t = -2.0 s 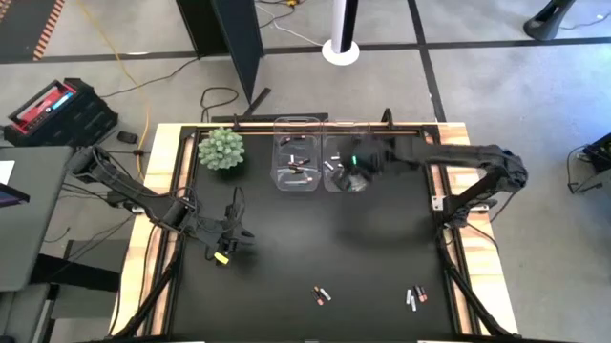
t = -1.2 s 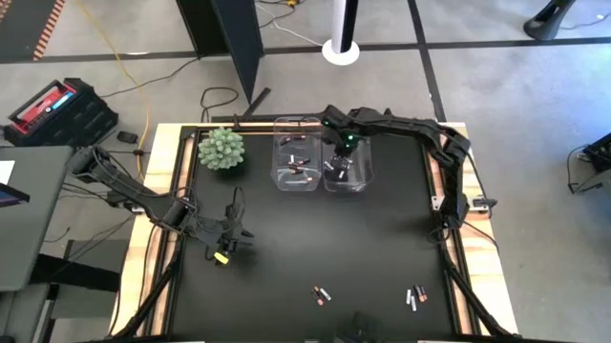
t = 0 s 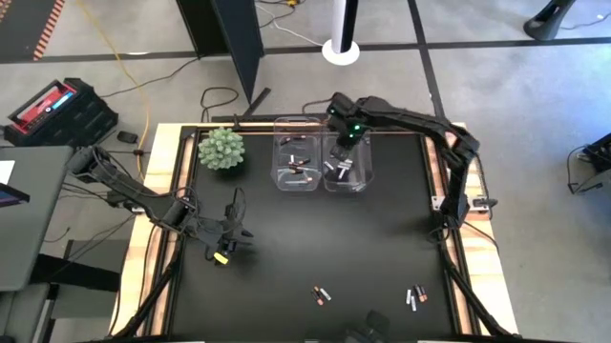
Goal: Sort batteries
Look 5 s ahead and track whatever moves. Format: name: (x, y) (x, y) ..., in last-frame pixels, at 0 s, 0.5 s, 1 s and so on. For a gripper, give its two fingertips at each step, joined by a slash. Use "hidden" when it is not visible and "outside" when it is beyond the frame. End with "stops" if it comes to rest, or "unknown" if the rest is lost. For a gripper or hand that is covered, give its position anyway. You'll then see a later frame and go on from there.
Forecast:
black and copper battery: (317, 298) (317, 298) (317, 298) (317, 298) (317, 298) (317, 298) (317, 298) (315, 300) (311, 302) (308, 304) (306, 306)
right gripper: (340, 163)/(332, 155) (347, 166)/(341, 157) (354, 238)/(354, 228) (333, 273)/(337, 263) (320, 295)/(328, 287) stops

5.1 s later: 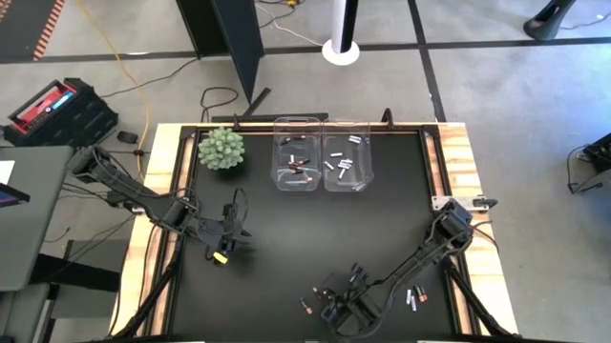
white and green battery: (327, 293) (325, 252) hidden (332, 167) (338, 168) (342, 168) (363, 159) hidden (364, 159) stops
right gripper: (324, 294)/(328, 291) (323, 254)/(327, 251) (325, 196)/(324, 191) (333, 171)/(329, 167) (339, 171)/(334, 167) (343, 171)/(335, 165) (342, 163)/(333, 154) (347, 185)/(343, 175) (332, 247)/(334, 239) (317, 284)/(324, 275) (307, 300)/(316, 290)

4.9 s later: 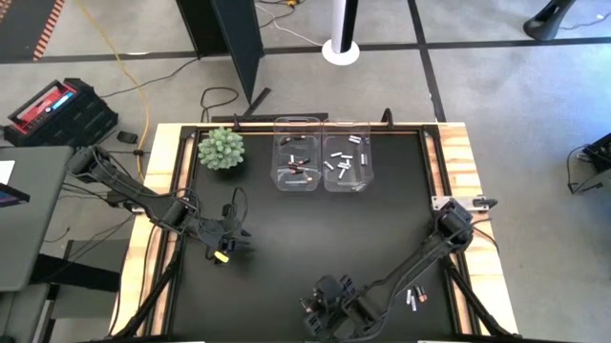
thin black and copper battery: (318, 293) hidden hidden hidden hidden hidden (308, 254) hidden hidden hidden hidden
right gripper: (306, 301)/(315, 291) (310, 298)/(318, 290) (312, 296)/(320, 290) (314, 296)/(320, 291) (314, 289)/(318, 285) (310, 273)/(314, 269) (306, 256)/(310, 252) (306, 211)/(306, 206) (292, 183)/(289, 179) (291, 172)/(287, 169) (290, 171)/(286, 168)

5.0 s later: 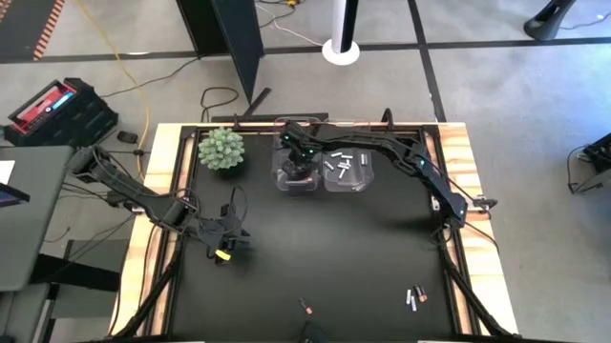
left gripper: (250, 235)/(249, 243) (250, 235)/(249, 243) (250, 235)/(249, 243) (250, 235)/(249, 243) (250, 235)/(249, 243) (250, 234)/(249, 242) (262, 242)/(260, 251) (284, 261)/(279, 270) (302, 282)/(294, 290) (310, 299)/(298, 306) (309, 303)/(300, 308)
right gripper: (290, 171)/(286, 168) (291, 173)/(285, 167) (293, 173)/(286, 166) (298, 173)/(291, 165) (324, 209)/(321, 200) (340, 255)/(342, 245) (352, 279)/(357, 270) (368, 292)/(374, 284) (384, 301)/(391, 294) (395, 304)/(404, 299) (396, 305)/(405, 299)

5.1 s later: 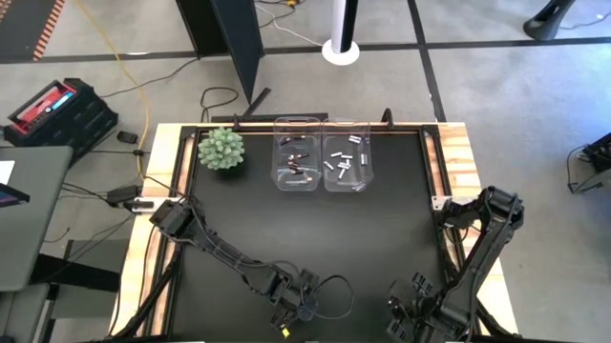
left gripper: (309, 304)/(301, 309) (307, 305)/(303, 308) (315, 295)/(311, 297) (322, 259)/(317, 261) (305, 209)/(301, 210) (299, 172)/(294, 172) (299, 170)/(294, 171) (301, 170)/(293, 171) (302, 168)/(291, 171) (296, 158)/(285, 162) (292, 175)/(285, 184)
right gripper: (396, 305)/(405, 299) (396, 305)/(405, 299) (396, 304)/(405, 298) (391, 303)/(400, 296) (370, 290)/(377, 282) (352, 275)/(358, 267) (349, 273)/(355, 264) (347, 272)/(353, 263) (348, 271)/(354, 262) (351, 267)/(357, 258) (370, 280)/(377, 272)

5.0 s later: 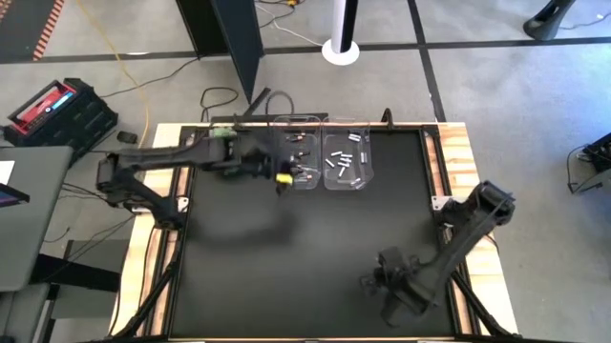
white battery: hidden hidden hidden hidden hidden hidden hidden hidden (363, 263) (357, 233) (349, 195)
left gripper: (292, 175)/(285, 184) (297, 212)/(296, 222) (291, 223)/(291, 235) (288, 224)/(288, 235) (285, 225)/(284, 235) (284, 225)/(284, 235) (284, 225)/(284, 235) (285, 224)/(285, 235) (285, 222)/(285, 233) (284, 208)/(284, 218) (282, 190)/(282, 200)
right gripper: (370, 280)/(377, 272) (386, 289)/(394, 282) (390, 290)/(398, 284) (395, 293)/(404, 288) (401, 297)/(410, 292) (404, 296)/(411, 293) (404, 296)/(409, 292) (391, 289)/(396, 285) (367, 270)/(372, 267) (356, 236)/(358, 232) (350, 198)/(348, 194)

